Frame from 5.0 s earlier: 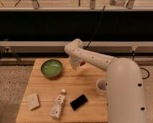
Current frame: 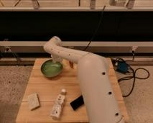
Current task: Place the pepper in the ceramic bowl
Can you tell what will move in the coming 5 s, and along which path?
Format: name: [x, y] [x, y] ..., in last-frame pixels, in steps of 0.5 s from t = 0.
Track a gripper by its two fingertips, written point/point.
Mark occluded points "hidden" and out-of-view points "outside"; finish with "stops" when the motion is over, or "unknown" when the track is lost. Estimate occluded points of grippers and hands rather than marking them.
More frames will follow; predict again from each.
red chili pepper: [71, 64] [72, 63] [72, 63] [72, 63] [72, 62] [72, 62] [72, 62] [71, 63] [70, 62] [63, 61] [54, 65]
robot's right gripper: [65, 67]/[55, 64] [60, 66]/[58, 66] [67, 65]/[61, 63] [72, 64]/[60, 61] [73, 63]/[60, 61] [76, 64]/[63, 62] [77, 65]/[66, 63] [73, 65]/[70, 65] [70, 64]/[69, 63] [63, 63]/[62, 63] [55, 66]/[53, 66]

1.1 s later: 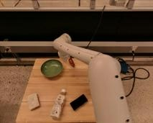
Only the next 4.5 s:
red chili pepper: [72, 62] [72, 63] [72, 62] [72, 62] [72, 62] [71, 63] [69, 62] [61, 62] [54, 65] [53, 68]
robot's right gripper: [69, 65]/[61, 62] [72, 64]/[60, 61] [74, 63]/[61, 61] [76, 64]/[64, 62] [76, 65]/[67, 64] [72, 65]/[70, 65] [69, 63]/[69, 63] [61, 63]/[60, 63] [55, 67]/[51, 67] [59, 69]/[46, 69]

